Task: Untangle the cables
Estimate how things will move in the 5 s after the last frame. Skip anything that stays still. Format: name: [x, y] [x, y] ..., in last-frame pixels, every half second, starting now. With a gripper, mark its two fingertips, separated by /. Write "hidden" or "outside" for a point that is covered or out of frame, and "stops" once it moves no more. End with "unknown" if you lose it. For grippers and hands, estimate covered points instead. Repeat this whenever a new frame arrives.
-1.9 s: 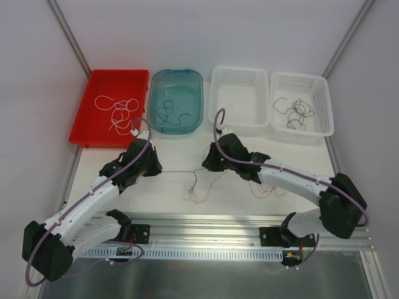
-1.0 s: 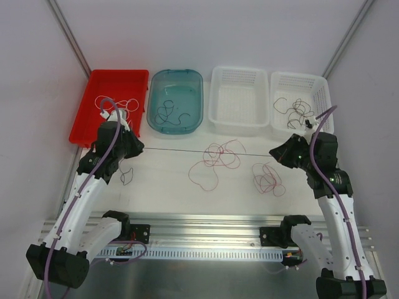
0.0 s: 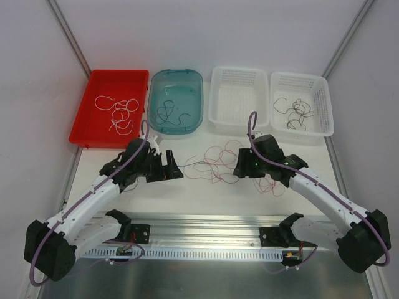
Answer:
thin dark cable: [181, 174] [181, 174] [181, 174] [181, 174] [181, 174] [181, 175] [182, 176] [179, 176] [169, 179] [159, 165] [138, 159]
thin red cable: [206, 169] [206, 169] [206, 169] [206, 169] [205, 171] [202, 170] [199, 169] [199, 169] [192, 171] [199, 171] [219, 182]
robot's left gripper: [166, 177]/[182, 174] [185, 169]/[201, 164] [191, 168]/[206, 162] [196, 163]/[210, 158] [207, 165]/[211, 164] [207, 163]/[207, 163] [205, 156]/[205, 156] [201, 155]/[202, 155] [195, 153]/[196, 152] [162, 135]/[163, 134] [131, 115]/[132, 115]
robot's right gripper: [234, 172]/[245, 172] [222, 173]/[231, 172] [223, 176]/[232, 175] [226, 176]/[235, 175] [228, 178]/[237, 177] [217, 177]/[225, 174] [204, 172]/[210, 169] [201, 169]/[204, 167] [199, 170]/[199, 170] [220, 176]/[220, 176] [254, 181]/[254, 181]

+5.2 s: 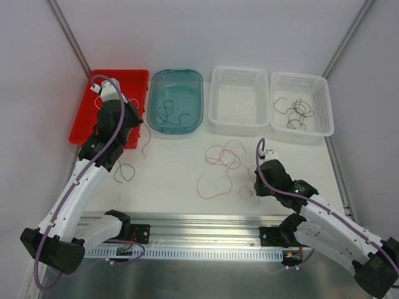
thin dark cable: [130, 156] [158, 107] [170, 105] [175, 111] [176, 112] [176, 112] [176, 112] [176, 112] [176, 108] stops
robot's left gripper: [135, 108]/[136, 108] [143, 62]/[144, 61] [172, 53]/[172, 53] [165, 90]/[185, 91] [165, 130]/[183, 128] [175, 135]/[184, 134] [178, 136]/[184, 134] [181, 136]/[181, 136] [170, 109]/[170, 109] [157, 97]/[178, 97] [134, 113]/[159, 114]
robot's right gripper: [255, 186]/[255, 186] [243, 184]/[262, 182] [243, 184]/[263, 182] [244, 186]/[264, 184] [242, 185]/[262, 183] [243, 185]/[263, 183] [245, 185]/[265, 184] [246, 186]/[266, 184] [245, 186]/[266, 185] [241, 180]/[262, 176] [220, 163]/[239, 156]

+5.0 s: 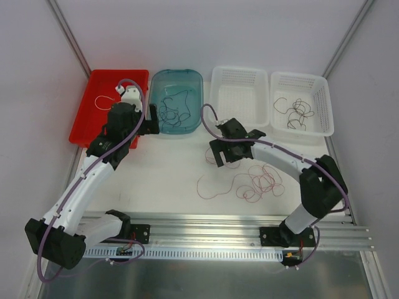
thin red cable: [225, 154] [225, 154] [226, 153] [226, 156] [225, 119] [233, 93] [241, 102] [237, 109] stops
thin red cable: [268, 180] [268, 180] [268, 180] [268, 180] [268, 180] [268, 180] [268, 180] [268, 180] [268, 180] [266, 179] [250, 145]
robot's left gripper: [133, 118]/[158, 119] [126, 135]/[151, 135] [125, 134]/[150, 134] [126, 135]/[150, 135] [126, 135]/[150, 135] [126, 135]/[150, 135] [126, 136]/[151, 136] [130, 136]/[154, 137] [139, 138]/[161, 140] stops
robot's right gripper: [219, 163]/[238, 156] [215, 162]/[232, 153] [219, 159]/[225, 156] [224, 163]/[224, 163] [233, 93]/[233, 93] [254, 57]/[254, 57] [240, 88]/[255, 86] [258, 126]/[277, 126] [268, 178]/[285, 183] [268, 180]/[273, 181] [254, 147]/[254, 147]

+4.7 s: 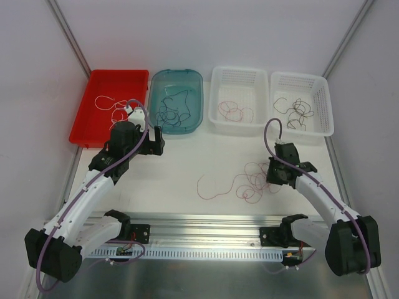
thin red cable: [262, 178] [241, 123] [232, 136] [236, 111] [242, 93] [237, 107] stops
thin red cable: [234, 188] [233, 189] [233, 189] [233, 189] [233, 189] [233, 189] [233, 189] [233, 189] [230, 190] [220, 193] [224, 172]
robot's right gripper: [267, 180]/[267, 180] [253, 118]/[253, 118] [244, 115]/[244, 115] [245, 96]/[245, 96] [245, 70]/[252, 69] [240, 110]/[260, 107] [246, 172]/[266, 170] [248, 185]/[269, 190] [242, 189]/[261, 192] [243, 189]/[243, 189] [246, 149]/[246, 149]

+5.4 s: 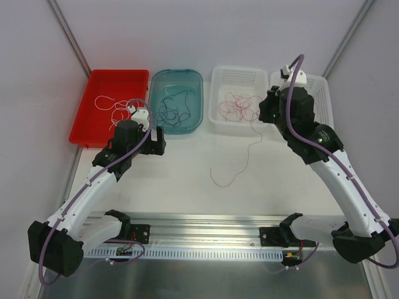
thin red cable: [242, 145] [242, 107] [238, 118] [238, 121] [238, 120] [237, 110] stops
robot's left gripper: [143, 139]/[165, 142] [143, 139]/[165, 142] [143, 139]/[165, 142] [143, 139]/[165, 142] [143, 138]/[165, 142] [143, 138]/[165, 142] [143, 138]/[165, 142] [143, 138]/[165, 141] [139, 135]/[162, 139] [106, 151]/[132, 152] [98, 168]/[124, 169]
robot's right gripper: [261, 104]/[261, 104] [248, 55]/[258, 57] [243, 99]/[262, 102] [232, 126]/[247, 130] [225, 133]/[227, 133] [228, 115]/[228, 115] [231, 73]/[240, 75] [240, 91]/[259, 95] [294, 107]/[322, 112] [320, 167]/[350, 173] [312, 183]/[341, 188]

